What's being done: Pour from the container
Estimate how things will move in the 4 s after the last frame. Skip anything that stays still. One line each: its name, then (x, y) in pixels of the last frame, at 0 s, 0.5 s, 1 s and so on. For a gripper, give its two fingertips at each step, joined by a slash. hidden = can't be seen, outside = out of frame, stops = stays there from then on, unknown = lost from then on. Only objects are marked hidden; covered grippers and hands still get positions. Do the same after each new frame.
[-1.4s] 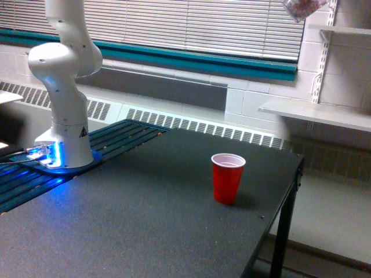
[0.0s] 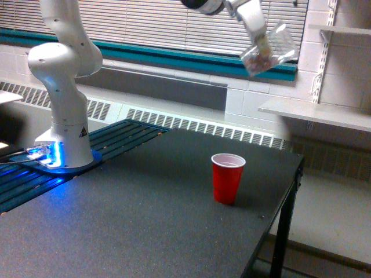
clear plastic container with beads: (270, 50) (252, 76) (235, 102) (224, 111) (212, 120) (203, 125) (201, 123) (203, 124) (204, 126)
white robot gripper: (267, 57)/(268, 48) (251, 83)/(253, 74) (234, 110)/(237, 101) (222, 119)/(225, 109) (210, 127)/(213, 118) (201, 132)/(204, 122) (199, 130)/(203, 121) (201, 130)/(204, 121) (202, 132)/(206, 123)

